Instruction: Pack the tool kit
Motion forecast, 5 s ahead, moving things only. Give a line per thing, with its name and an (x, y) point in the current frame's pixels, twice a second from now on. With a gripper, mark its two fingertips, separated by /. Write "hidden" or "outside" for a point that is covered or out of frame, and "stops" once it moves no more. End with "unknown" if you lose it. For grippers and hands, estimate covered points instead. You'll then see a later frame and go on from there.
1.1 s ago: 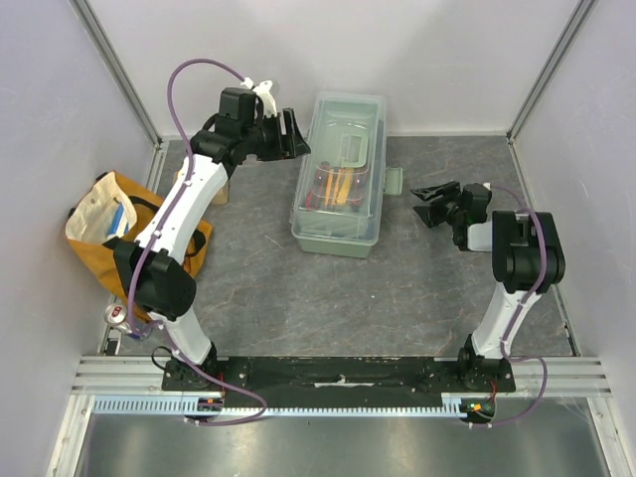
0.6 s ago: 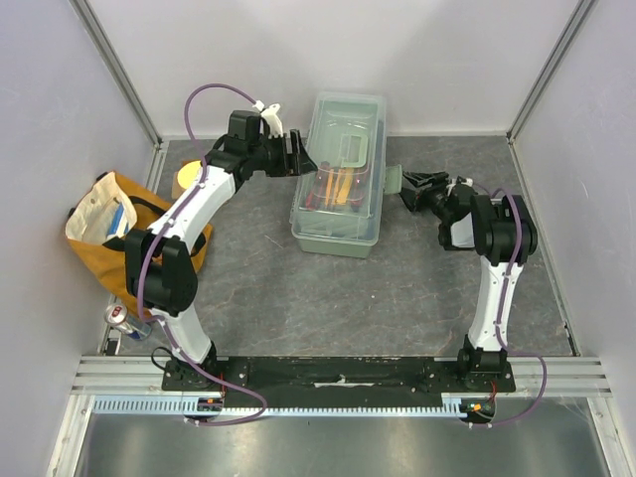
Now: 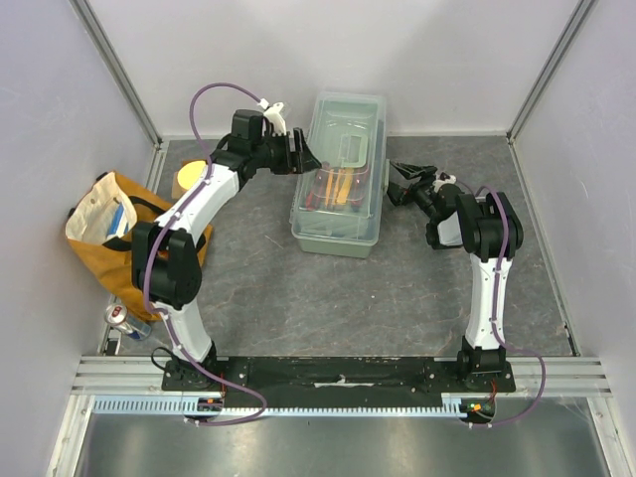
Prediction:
robot's right gripper: (389, 164)/(381, 181) (389, 163)/(380, 184) (390, 161)/(380, 183) (388, 160)/(382, 180) (382, 161)/(388, 178) (383, 168)/(388, 182) (382, 171)/(388, 183) (383, 171)/(388, 179) (383, 179)/(386, 183) (386, 172)/(392, 177) (410, 181)/(410, 181)

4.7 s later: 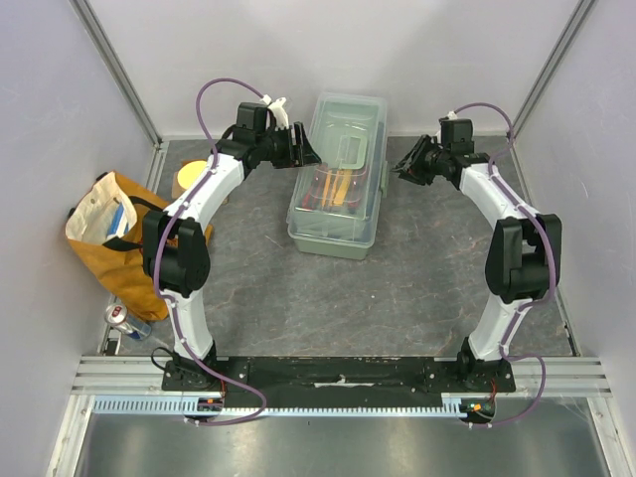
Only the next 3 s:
robot's left gripper: (306, 165)/(321, 163) (306, 166)/(321, 164) (308, 167)/(322, 164) (309, 168)/(323, 164) (307, 169)/(322, 166) (283, 175)/(308, 169) (214, 186)/(245, 181)
robot's right gripper: (394, 170)/(400, 175) (401, 184)/(401, 184) (383, 190)/(383, 190) (378, 190)/(378, 190) (390, 188)/(391, 188) (438, 175)/(463, 192) (495, 175)/(522, 202)

